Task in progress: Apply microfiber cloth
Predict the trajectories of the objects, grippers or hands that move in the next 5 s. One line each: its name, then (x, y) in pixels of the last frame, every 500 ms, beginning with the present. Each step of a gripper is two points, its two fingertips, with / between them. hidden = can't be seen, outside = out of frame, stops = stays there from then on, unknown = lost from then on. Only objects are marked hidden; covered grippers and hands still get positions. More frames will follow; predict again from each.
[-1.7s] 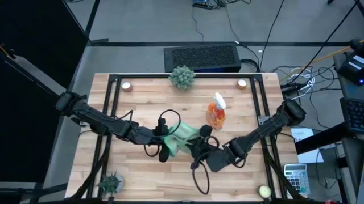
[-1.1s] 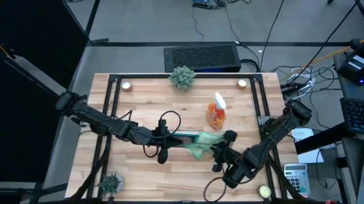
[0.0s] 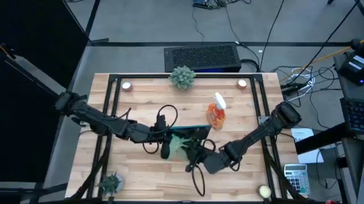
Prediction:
green microfiber cloth: (179, 147) (194, 146) (209, 144) (189, 141) (179, 139) (194, 140) (201, 142) (188, 149) (205, 147) (195, 144) (207, 150)
teal tablet: (189, 133) (189, 137) (189, 140) (189, 137) (189, 136) (188, 137) (187, 138) stops
right gripper: (181, 147)/(183, 143) (195, 146)/(197, 143) (209, 146)/(211, 142) (189, 141)/(191, 137) (180, 139)/(183, 135) (194, 140)/(197, 136) (201, 141)/(204, 138) (193, 146)/(196, 143) (206, 144)/(209, 141) (198, 145)/(200, 142) (210, 149)/(213, 146)

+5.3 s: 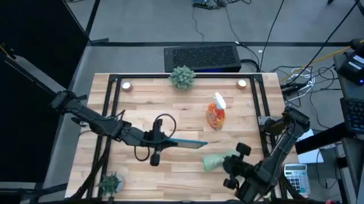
green microfiber cloth: (220, 161) (219, 167) (228, 170) (238, 173) (239, 175) (240, 177) stops
teal tablet: (187, 143) (183, 153) (186, 154) (188, 155) (191, 154) (194, 153) (193, 149) (188, 146) (183, 142) (179, 134) (172, 126)
left gripper: (178, 144)/(178, 142) (179, 150)/(178, 152) (180, 151)/(179, 154) (181, 152)/(181, 155) (178, 148)/(177, 152) (174, 143)/(173, 150) (168, 142)/(169, 149) (171, 142)/(171, 147) (175, 141)/(173, 144) (171, 132)/(170, 134) (165, 127)/(164, 129)
right gripper: (222, 160)/(225, 157) (221, 168)/(223, 165) (216, 166)/(219, 160) (210, 165)/(216, 154) (209, 162)/(212, 155) (207, 159)/(208, 155) (205, 150)/(206, 148) (201, 146)/(201, 143) (198, 145)/(198, 141) (205, 155)/(205, 150) (217, 174)/(220, 167)

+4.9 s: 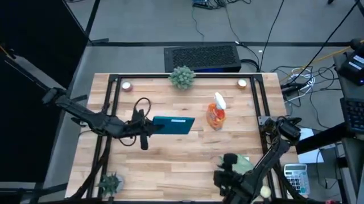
teal tablet: (172, 125) (173, 131) (176, 125) (178, 118) (180, 121) (183, 127) (185, 133) (181, 140) (179, 143) stops
orange spray bottle: (216, 113) (216, 113) (216, 113) (216, 113) (214, 120) (211, 128) (208, 136) (204, 142) (204, 145) stops
left gripper: (164, 126)/(164, 128) (167, 132)/(167, 134) (170, 125)/(170, 128) (173, 119)/(173, 121) (176, 122)/(175, 124) (179, 127)/(178, 129) (181, 133)/(180, 135) (178, 139)/(177, 141) (176, 141)/(175, 144) stops
right gripper: (215, 172)/(217, 165) (227, 180)/(230, 173) (228, 155)/(232, 148) (229, 131)/(234, 123) (225, 130)/(230, 122) (219, 135)/(224, 127) (213, 141)/(218, 133) (211, 144)/(216, 137) (211, 146)/(216, 138) (214, 148)/(218, 140) (213, 144)/(217, 137)

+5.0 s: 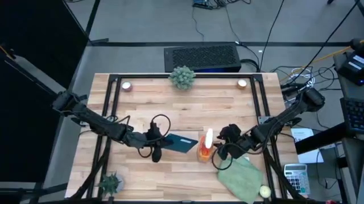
teal tablet: (179, 143) (177, 139) (176, 135) (176, 134) (176, 132) (178, 129) (180, 123) (182, 122) (192, 120) (205, 121) (208, 122)
left gripper: (174, 142)/(173, 144) (171, 138)/(170, 141) (171, 135)/(169, 137) (171, 133)/(170, 135) (172, 131)/(171, 134) (173, 128)/(172, 130) (175, 122)/(173, 125) (176, 121)/(175, 124) (185, 120)/(184, 122) (197, 121)/(197, 123) (200, 121)/(199, 124)
right gripper: (213, 144)/(217, 137) (214, 144)/(217, 135) (213, 145)/(218, 131) (217, 144)/(220, 130) (223, 146)/(225, 129) (212, 148)/(218, 131) (208, 146)/(213, 130) (204, 148)/(209, 130) (201, 150)/(206, 131) (201, 151)/(206, 132) (202, 150)/(207, 134)

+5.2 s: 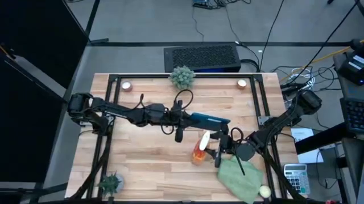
green microfiber cloth: (240, 178) (240, 178) (240, 178) (240, 178) (240, 178) (236, 178) (225, 181) (195, 186) (179, 172) (188, 178) (191, 183)
teal tablet: (208, 122) (201, 119) (179, 114) (172, 136) (175, 158) (179, 166) (181, 166) (181, 168) (181, 168) (182, 170) (183, 171)
left gripper: (200, 121)/(199, 124) (194, 118)/(193, 121) (173, 114)/(172, 116) (169, 134)/(168, 137) (172, 156)/(171, 159) (175, 164)/(174, 166) (176, 164)/(175, 166) (176, 166)/(175, 168) (176, 166)/(175, 169) stops
right gripper: (203, 149)/(208, 135) (209, 149)/(209, 131) (212, 149)/(214, 134) (227, 163)/(230, 150) (228, 172)/(232, 163) (225, 176)/(228, 171) (220, 182)/(222, 179) (200, 193)/(202, 189) (184, 173)/(186, 169) (192, 178)/(194, 174) (196, 182)/(198, 179)

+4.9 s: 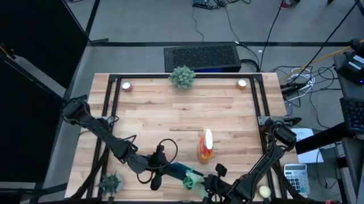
green microfiber cloth: (195, 182) (178, 184) (180, 181) (191, 180) (178, 172) (185, 175) (193, 177) (192, 181) (193, 184) (193, 188) (189, 193)
teal tablet: (183, 172) (181, 168) (182, 169) (182, 169) (180, 169) (181, 171) (178, 173) (176, 178) (175, 178) (176, 174) (176, 173)
left gripper: (176, 169)/(175, 172) (176, 167)/(175, 169) (176, 167)/(175, 169) (176, 167)/(175, 169) (175, 168)/(174, 171) (175, 169)/(174, 172) (173, 171)/(172, 173) (171, 174)/(169, 176) (170, 174)/(169, 177) (172, 172)/(171, 174) (172, 171)/(171, 173)
right gripper: (200, 182)/(202, 179) (183, 181)/(185, 177) (185, 178)/(188, 175) (196, 177)/(198, 174) (184, 169)/(187, 164) (194, 173)/(196, 169) (198, 178)/(200, 174) (195, 182)/(197, 178) (195, 182)/(197, 179) (198, 187)/(200, 183) (196, 193)/(198, 189)

